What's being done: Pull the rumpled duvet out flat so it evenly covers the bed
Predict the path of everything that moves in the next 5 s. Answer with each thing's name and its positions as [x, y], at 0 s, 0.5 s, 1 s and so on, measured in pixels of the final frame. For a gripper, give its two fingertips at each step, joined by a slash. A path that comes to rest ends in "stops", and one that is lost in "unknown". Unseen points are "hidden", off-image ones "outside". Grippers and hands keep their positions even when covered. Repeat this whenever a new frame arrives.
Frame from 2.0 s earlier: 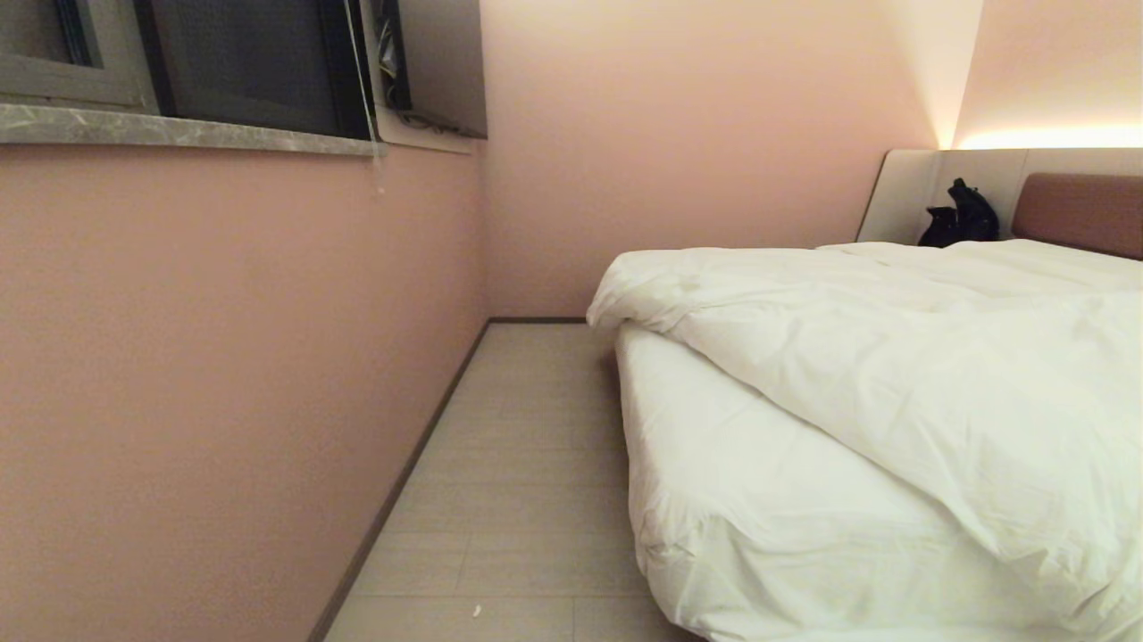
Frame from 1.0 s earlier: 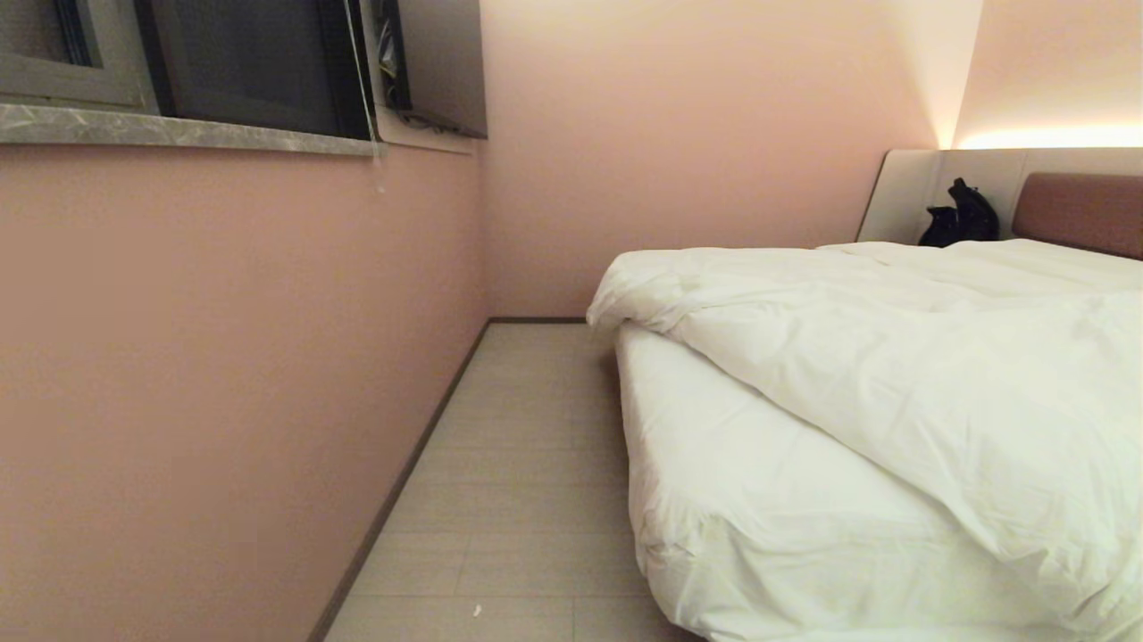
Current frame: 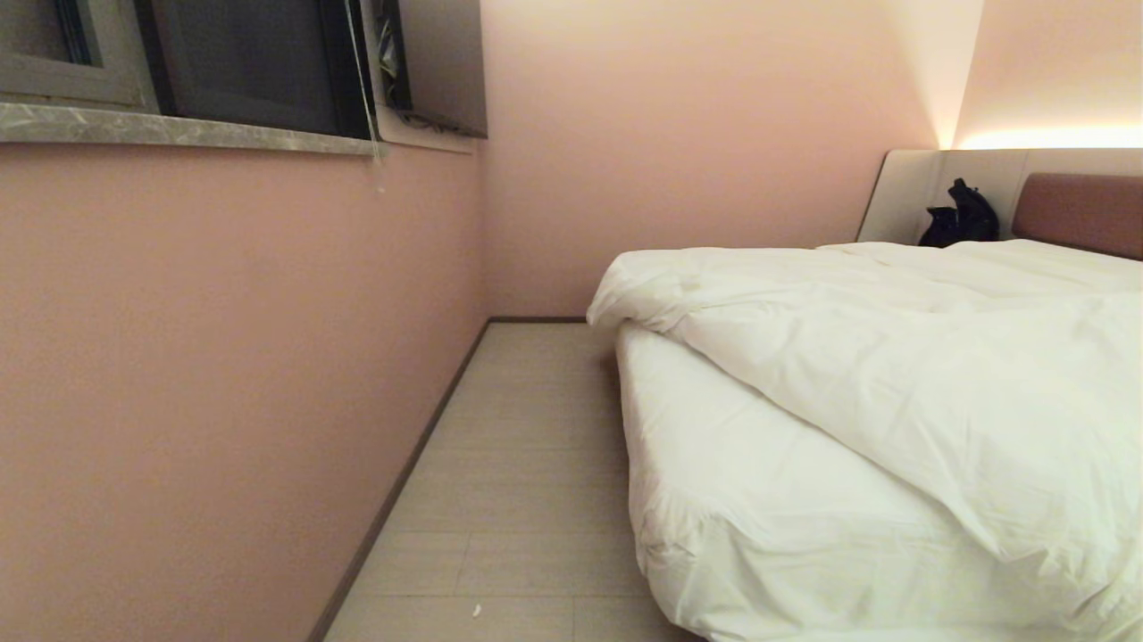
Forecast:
robot's right gripper: outside [1038, 325]/[1039, 325] [1044, 338]/[1044, 338] [1014, 368]/[1018, 373] [989, 392]/[1024, 430] [992, 409]/[1041, 461] [997, 425]/[1052, 472] [1016, 450]/[1017, 450] [1007, 441]/[1007, 441] [968, 402]/[968, 403] [887, 418]/[888, 418]

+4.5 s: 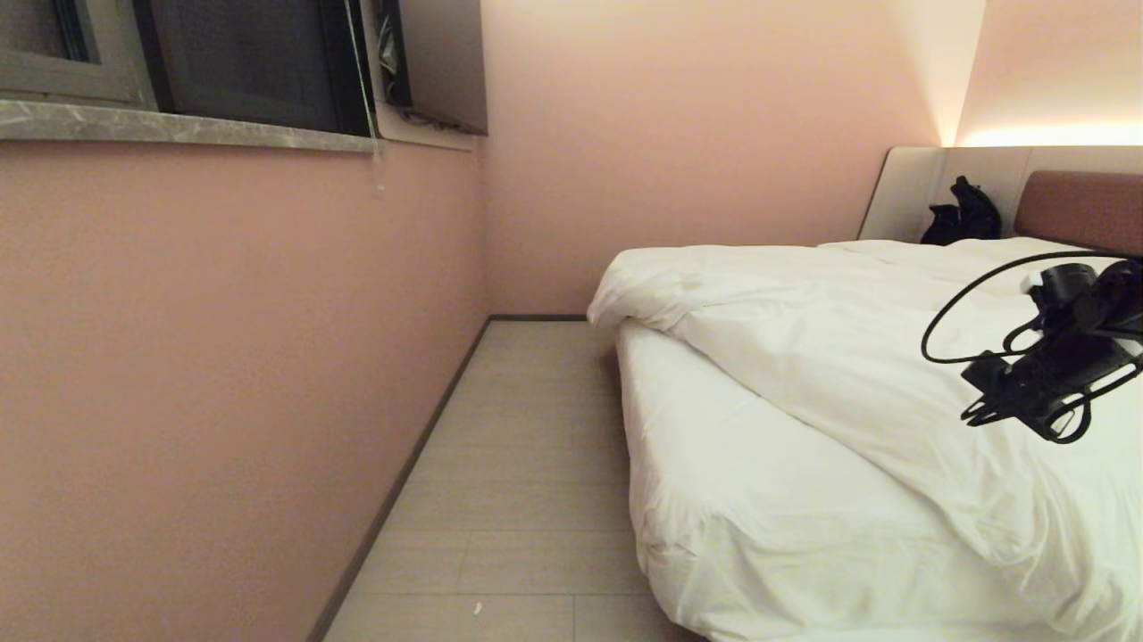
robot's right gripper: [961, 403]/[961, 403] [887, 416]/[887, 416] [944, 359]/[944, 359] [1062, 347]/[1062, 347] [1110, 384]/[1110, 384] outside outside outside outside outside [1081, 412]/[1135, 460]

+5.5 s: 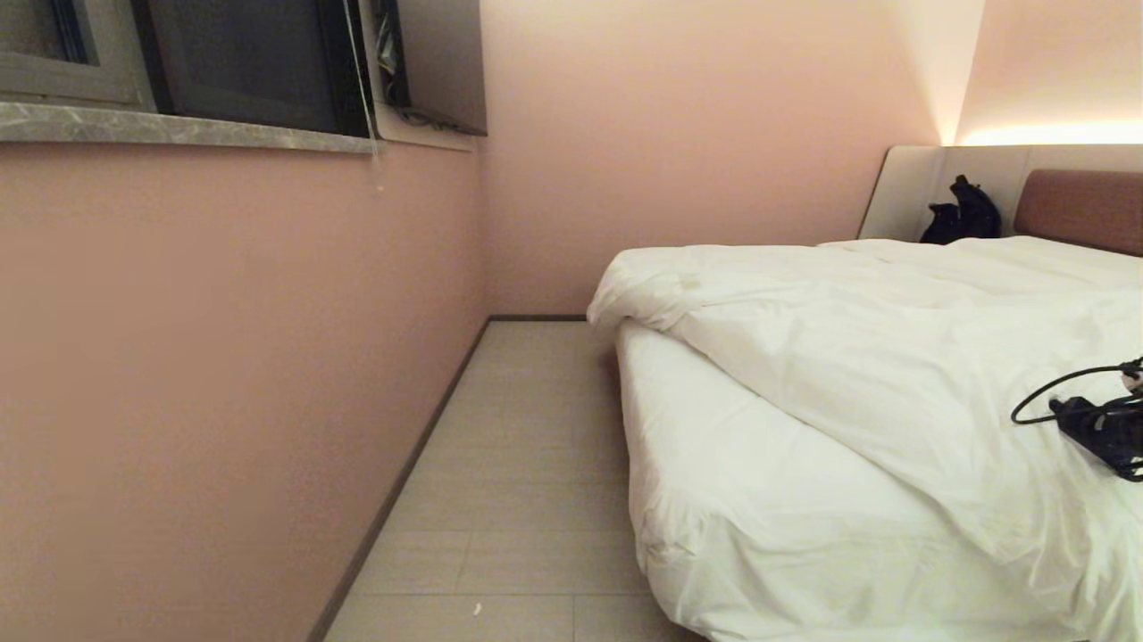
white duvet: [948, 376] [948, 376] [948, 376] [948, 375] [945, 378] [939, 382] [928, 397] [924, 405] [923, 410] [921, 415] [918, 420]
robot's right gripper: [1007, 391]/[1064, 430] [971, 389]/[1031, 422] [997, 398]/[1011, 405] [1012, 379]/[1013, 380] [1001, 360]/[1002, 361] [972, 451]/[973, 452] [993, 552]/[994, 552] [1002, 586]/[1007, 587] [993, 562]/[1044, 568] [1048, 552]/[1121, 544] outside

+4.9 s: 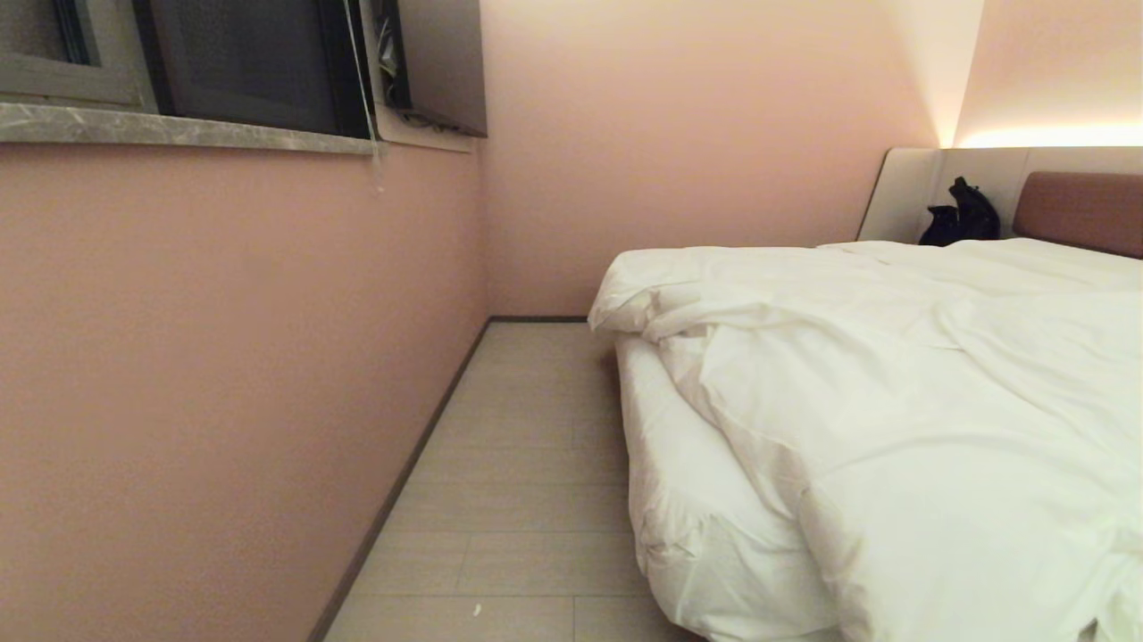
robot's right gripper: outside outside [1073, 517]/[1124, 514] [992, 348]/[992, 348] [945, 349]/[945, 350] [951, 372]/[951, 373] [931, 365]/[964, 389] [927, 361]/[980, 397] [934, 373]/[999, 415] [935, 410]/[1008, 448] [936, 434]/[1014, 464]

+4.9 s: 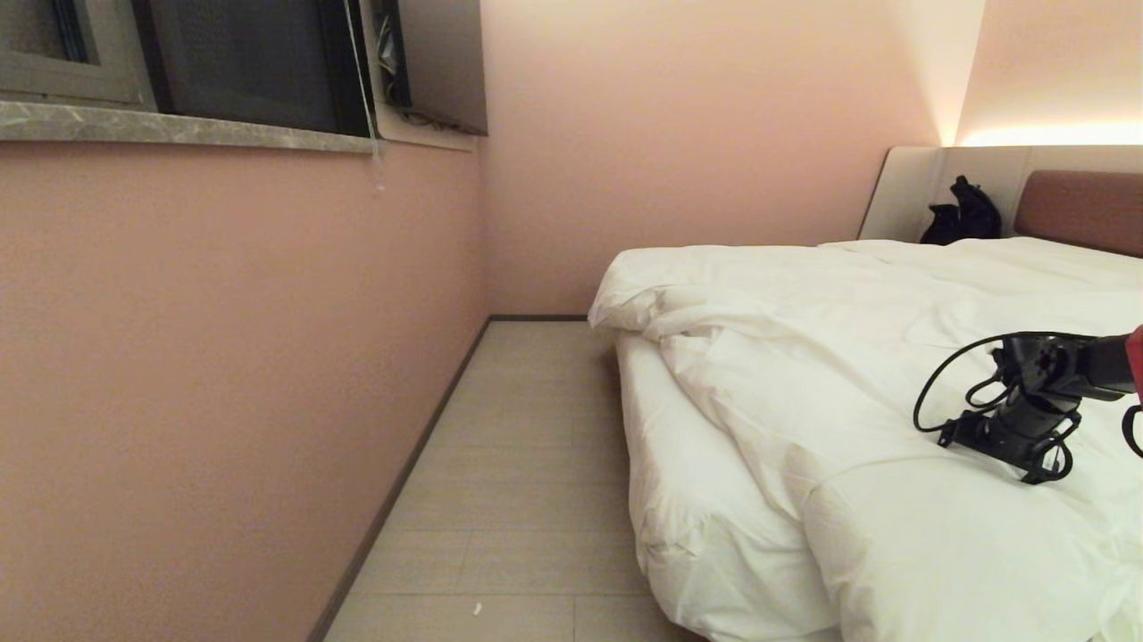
white duvet: [916, 421] [916, 421] [916, 421] [916, 419] [913, 419] [904, 422] [895, 426] [885, 433] [868, 446] [859, 451] [859, 451]
robot's right gripper: [936, 432]/[1014, 463] [943, 444]/[996, 463] [967, 449]/[968, 449] [974, 419]/[974, 419] [915, 375]/[916, 375] [818, 431]/[818, 431] [764, 510]/[765, 510] [724, 586]/[724, 585] [677, 582]/[727, 575] [663, 530]/[751, 530] [793, 398]/[881, 434]

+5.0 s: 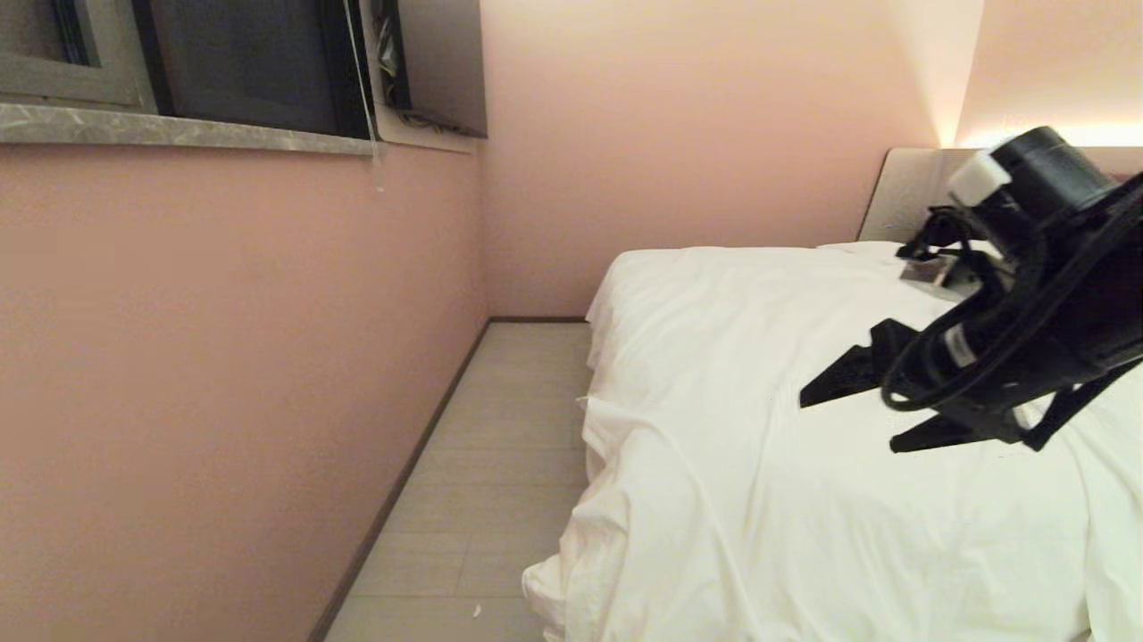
robot's right gripper: [793, 398]/[881, 434] [1021, 381]/[1025, 384] outside outside outside outside outside outside outside stops

